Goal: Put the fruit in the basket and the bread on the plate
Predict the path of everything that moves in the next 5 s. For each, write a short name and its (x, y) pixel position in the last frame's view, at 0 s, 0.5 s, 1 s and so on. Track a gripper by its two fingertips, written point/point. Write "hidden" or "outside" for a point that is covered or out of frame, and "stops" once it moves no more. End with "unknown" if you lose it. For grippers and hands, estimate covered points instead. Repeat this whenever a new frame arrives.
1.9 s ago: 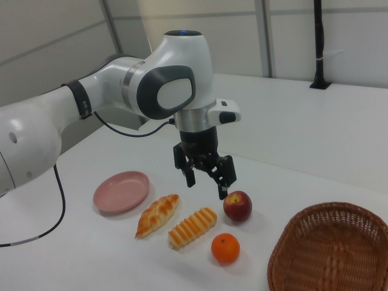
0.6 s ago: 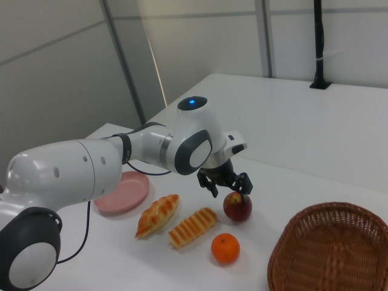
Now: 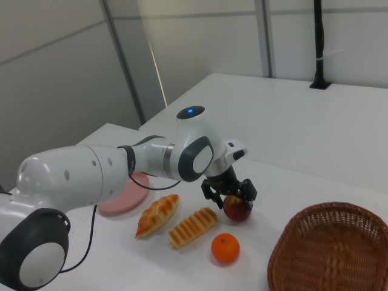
red apple: (238, 206) (269, 226) (300, 245) (331, 264) (329, 269) (329, 272) (331, 274) stops
ridged bread roll: (193, 228) (193, 228) (193, 228) (193, 228) (193, 228) (193, 228) (193, 228) (193, 228) (190, 224) (188, 219) (181, 214)
gripper: (251, 209)/(224, 208) (251, 204)/(228, 201) (289, 198)/(264, 188) (350, 280)/(320, 261) outside/(317, 278) (328, 241)/(296, 224) (245, 206)/(218, 199) (206, 211)/(181, 207) (205, 220)/(185, 218) (199, 220)/(193, 219) (188, 197)/(183, 197)

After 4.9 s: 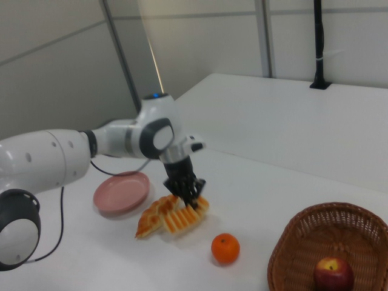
ridged bread roll: (186, 216) (162, 205) (139, 194) (125, 188) (125, 188) (125, 188) (125, 189) (125, 189) hidden hidden hidden
orange: (226, 249) (226, 249) (226, 249) (226, 249) (226, 249) (226, 249) (226, 249) (238, 244) (266, 233) (294, 222) (312, 221)
gripper: (195, 208)/(191, 208) (141, 172)/(136, 172) (123, 174)/(120, 174) (133, 168)/(120, 167) (177, 164)/(156, 161) (217, 215)/(188, 214) (236, 253)/(205, 254) (242, 253)/(212, 255) (243, 251)/(218, 253) (270, 218)/(245, 213) (335, 246)/(307, 235)

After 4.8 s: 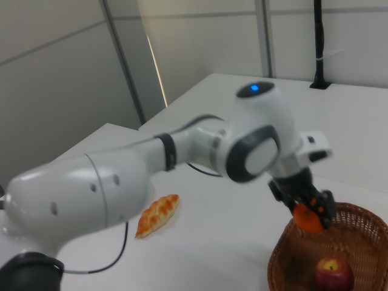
orange: (310, 216) (315, 228) (320, 240) (322, 245) stops
braided bread: (158, 215) (158, 215) (158, 215) (158, 215) (158, 215) (158, 215) (154, 210) (143, 194) (133, 178) (133, 180) (134, 184)
gripper: (325, 225)/(297, 215) (331, 260)/(304, 250) (338, 249)/(306, 235) (281, 211)/(252, 201) (197, 201)/(171, 197) (166, 213)/(142, 213) (161, 216)/(149, 216) (157, 211)/(151, 211) (136, 176)/(131, 176) (130, 177)/(124, 177) (137, 188)/(131, 189)

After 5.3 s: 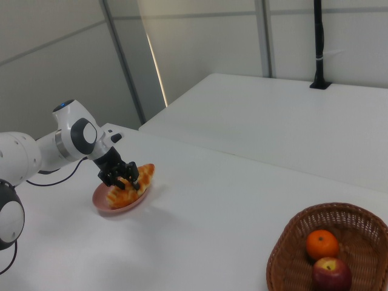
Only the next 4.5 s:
gripper: (139, 187)/(128, 189) (146, 166)/(125, 166) (162, 163)/(139, 160) (217, 180)/(191, 169) (231, 192)/(204, 178) (242, 202)/(214, 187) (241, 203)/(213, 189) (240, 203)/(213, 189) (239, 206)/(212, 191) (235, 205)/(207, 192)

